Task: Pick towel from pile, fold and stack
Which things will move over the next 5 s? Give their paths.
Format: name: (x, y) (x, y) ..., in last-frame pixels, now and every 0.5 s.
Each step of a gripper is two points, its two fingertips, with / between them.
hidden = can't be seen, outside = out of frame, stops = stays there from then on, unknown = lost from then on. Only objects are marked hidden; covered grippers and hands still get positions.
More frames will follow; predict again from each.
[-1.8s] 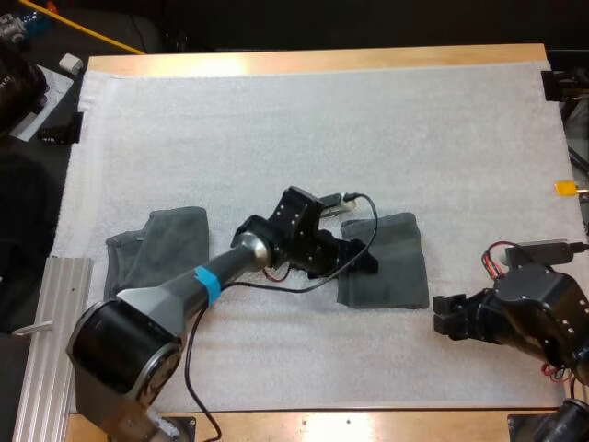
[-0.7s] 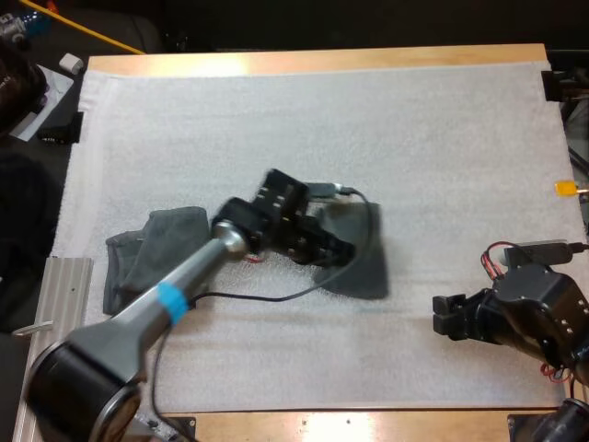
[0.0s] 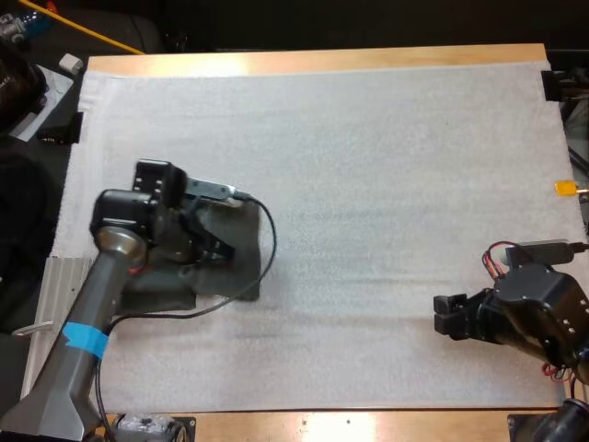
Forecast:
dark gray folded towel: (220, 250) (184, 248) (172, 250) (167, 253) (168, 254) stops
left gripper: (234, 251)/(231, 255) (207, 250)/(205, 254) (193, 252)/(191, 255) (183, 254)/(170, 259) (189, 253)/(170, 261) (200, 262)/(183, 269) (202, 255)/(187, 262) (201, 231)/(188, 241) (203, 227)/(191, 237) (200, 245)/(186, 254) (201, 256)/(186, 265)

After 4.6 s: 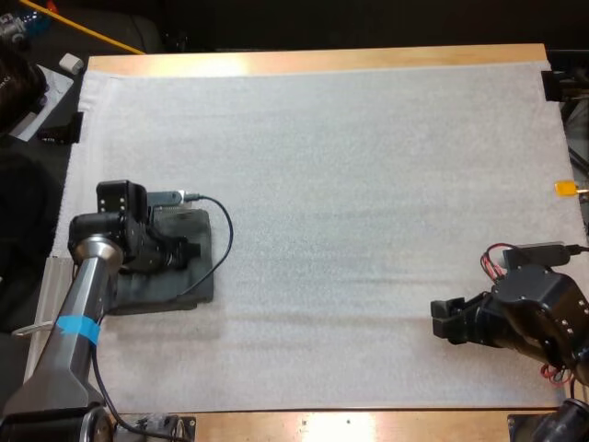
left gripper: (200, 250)/(184, 259) (202, 258)/(186, 266) (200, 256)/(185, 256) (199, 254)/(185, 246) (198, 251)/(184, 237) (191, 265)/(176, 245) (169, 286)/(132, 260) (150, 313)/(94, 293) (147, 333)/(87, 329) (149, 335)/(90, 330) (152, 336)/(93, 331)
right gripper: (433, 327)/(432, 308) (433, 325)/(430, 307) (444, 294)/(444, 277) (455, 264)/(457, 248) (466, 233)/(471, 218) (514, 238)/(525, 221) (547, 252)/(566, 243) (569, 277)/(587, 276) (577, 302)/(587, 302) stops

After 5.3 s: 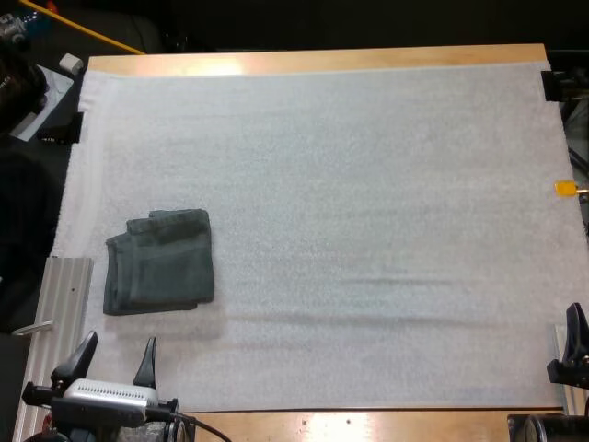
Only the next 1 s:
left gripper: (154, 337)/(95, 331) (166, 317)/(111, 313) (170, 313)/(117, 310)
right gripper: (575, 303)/(587, 305) (551, 297)/(587, 301) (538, 300)/(587, 304)

